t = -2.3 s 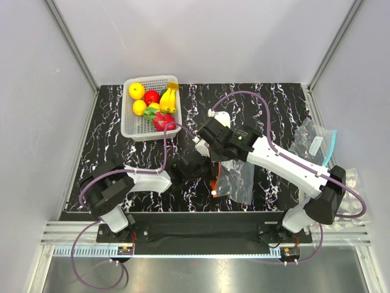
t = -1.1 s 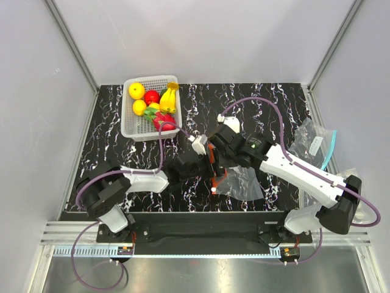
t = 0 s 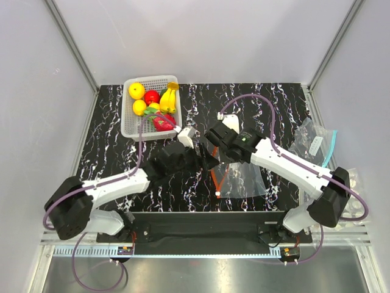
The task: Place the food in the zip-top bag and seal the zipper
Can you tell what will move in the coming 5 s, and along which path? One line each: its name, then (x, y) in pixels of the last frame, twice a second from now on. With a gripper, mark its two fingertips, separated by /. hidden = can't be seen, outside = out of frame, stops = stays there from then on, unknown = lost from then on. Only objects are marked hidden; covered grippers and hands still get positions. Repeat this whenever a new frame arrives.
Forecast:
clear zip-top bag with orange zipper: (237, 173) (235, 168) (231, 163) (230, 162) (229, 162) (229, 162) stops
red dragon fruit: (161, 120) (162, 121) (162, 121) (162, 120) (163, 120) (162, 120) (162, 120) (161, 120) (161, 120) (160, 121) (145, 122)
yellow banana bunch: (169, 99) (169, 99) (169, 99) (170, 96) (171, 93) (170, 94) (170, 95) (170, 96) (170, 96) (171, 95) (166, 123)
red apple: (152, 98) (152, 98) (152, 98) (152, 98) (152, 98) (152, 98) (152, 98) (152, 98) (153, 98) (153, 99) (155, 109)
round yellow fruit: (136, 90) (136, 90) (136, 90) (137, 90) (138, 90) (138, 90) (138, 90) (138, 90) (138, 90) (139, 92) (143, 100)
round yellow fruit: (154, 109) (154, 109) (154, 109) (158, 108) (163, 108) (162, 108) (161, 109) (160, 109) (161, 109) (163, 109) hidden
dark green avocado: (166, 95) (166, 95) (166, 95) hidden hidden hidden (167, 95) (167, 95) (167, 95) hidden (169, 102)
robot's left gripper: (206, 161)/(218, 161) (166, 141)/(184, 138) (136, 124)/(152, 114) (147, 116)/(159, 106) (157, 110)/(157, 110) (148, 101)/(155, 96) (137, 115)/(149, 104) (136, 104)/(148, 92) (146, 115)/(157, 105) (153, 107)/(153, 107) (147, 99)/(147, 99)
robot's right gripper: (229, 157)/(229, 157) (226, 152)/(226, 152) (223, 150)/(223, 150) (220, 149)/(220, 149) (220, 150)/(220, 150) (221, 149)/(221, 149) stops

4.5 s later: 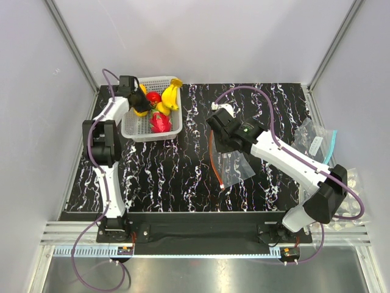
clear zip-top bag with orange zipper: (230, 159) (230, 159) (227, 155) (224, 156) (221, 157) (221, 157) (219, 157) (220, 159) (222, 163) (230, 167) (236, 174)
red dragon fruit: (160, 121) (145, 122) (146, 124) (164, 136) (181, 146) (189, 150) (197, 154) (202, 158) (206, 162) (207, 176) (208, 185)
yellow banana bunch: (171, 95) (166, 123) stops
red apple: (153, 99) (155, 109) stops
round yellow fruit: (139, 92) (143, 100) stops
round yellow fruit: (163, 109) hidden hidden hidden (147, 129) stops
robot's left gripper: (153, 107)/(153, 107) (147, 99)/(147, 99) (149, 100)/(149, 100) (165, 110)/(165, 110) (179, 123)/(179, 123) (189, 126)/(189, 126) (206, 130)/(206, 130) (215, 136)/(215, 136) (221, 137)/(221, 137) (220, 154)/(220, 154) (218, 167)/(218, 167)
robot's right gripper: (222, 147)/(222, 147) (222, 147)/(222, 147) (218, 143)/(218, 143) (212, 149)/(212, 149) (207, 150)/(207, 150) (204, 151)/(204, 151) (209, 148)/(209, 148) (212, 148)/(212, 148) (219, 153)/(219, 153) (221, 155)/(221, 155) (223, 169)/(223, 169)

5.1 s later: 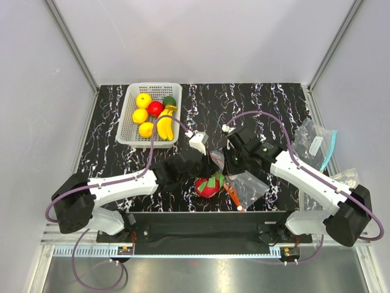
clear zip-top bag with orange zipper: (238, 178) (232, 178) (225, 178) (216, 174) (206, 170) (208, 170) (220, 171) (231, 172) (233, 174) (237, 177) (239, 177)
red dragon fruit: (208, 186) (200, 183) (193, 181) (199, 174) (206, 168) (204, 177) (204, 185) (205, 192) (205, 191) (206, 189) (208, 190)
robot's left gripper: (218, 168)/(218, 168) (216, 168)/(216, 168) (203, 160)/(203, 160) (209, 146)/(209, 146) (216, 139)/(216, 139) (218, 146)/(218, 146) (217, 153)/(217, 153) (218, 176)/(218, 176) (218, 172)/(218, 172) (218, 172)/(218, 172) (218, 169)/(222, 170)
robot's right gripper: (224, 173)/(224, 173) (223, 174)/(223, 174) (214, 170)/(214, 170) (205, 164)/(205, 164) (202, 163)/(202, 163) (203, 164)/(203, 164) (209, 165)/(209, 165) (222, 162)/(222, 162) (224, 165)/(224, 165) (226, 169)/(226, 169) (226, 171)/(226, 171)

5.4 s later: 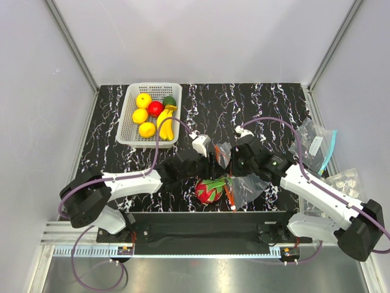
clear zip-top bag with orange zipper: (241, 178) (242, 177) (244, 176) (243, 176) (243, 176) (243, 176) (243, 175) (243, 174) (243, 172) (242, 168) (243, 165)
red dragon fruit: (210, 190) (205, 192) (201, 193) (199, 193) stops
robot's left gripper: (217, 170)/(225, 172) (223, 171)/(223, 171) (220, 174)/(220, 174) (219, 169)/(219, 169) (214, 174)/(214, 174) (215, 174)/(215, 174) (215, 174)/(215, 174) (212, 172)/(212, 172) (211, 171)/(212, 171) (207, 172)/(208, 172) (207, 171)/(207, 171)
robot's right gripper: (227, 170)/(227, 170) (228, 169)/(228, 169) (241, 167)/(241, 167) (248, 156)/(248, 156) (241, 165)/(246, 164) (234, 170)/(245, 167) (236, 173)/(247, 170) (249, 164)/(259, 161) (246, 163)/(246, 163) (247, 160)/(247, 160) (248, 154)/(249, 154)

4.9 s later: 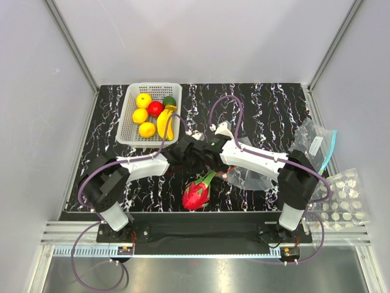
robot's left gripper: (207, 171)/(207, 171) (208, 170)/(208, 170) (209, 168)/(209, 168) (208, 168)/(210, 168) (205, 166)/(214, 166) (203, 162)/(215, 163) (178, 165)/(197, 167) (176, 180)/(194, 188) (176, 188)/(193, 199) (184, 188)/(198, 204) (188, 186)/(201, 203)
robot's right gripper: (248, 154)/(248, 154) (250, 153)/(250, 152) (253, 153)/(254, 152) (245, 157)/(245, 157) (240, 159)/(240, 159) (240, 160)/(240, 160) (237, 162)/(237, 162) stops

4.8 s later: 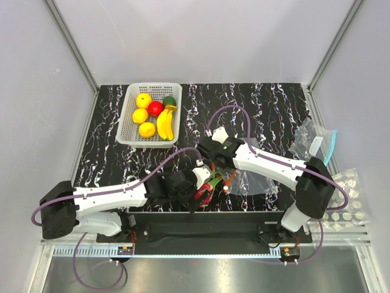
clear zip-top bag with orange zipper: (243, 168) (245, 169) (247, 170) (248, 170) (249, 169) (249, 168) (249, 168) (252, 171) (255, 171) (253, 171) (250, 172)
red dragon fruit: (200, 192) (204, 192) (207, 192) (213, 192) (216, 192) (215, 192) (213, 193) (213, 193) (214, 193) (212, 194) (208, 196)
robot's left gripper: (187, 187)/(200, 203) (191, 188)/(203, 205) (193, 189)/(206, 205) (194, 192)/(202, 202) (192, 188)/(204, 204) (193, 182)/(207, 197) (203, 180)/(217, 194) (206, 183)/(219, 198) (208, 188)/(217, 199) (205, 188)/(215, 200) (201, 186)/(210, 197)
robot's right gripper: (237, 164)/(237, 164) (238, 166)/(238, 166) (240, 166)/(240, 166) (239, 165)/(239, 165) (239, 166)/(239, 166) (239, 165)/(239, 165) (240, 165)/(240, 165) (245, 167)/(245, 167) (248, 166)/(248, 166) (246, 166)/(246, 166) (242, 167)/(242, 167)

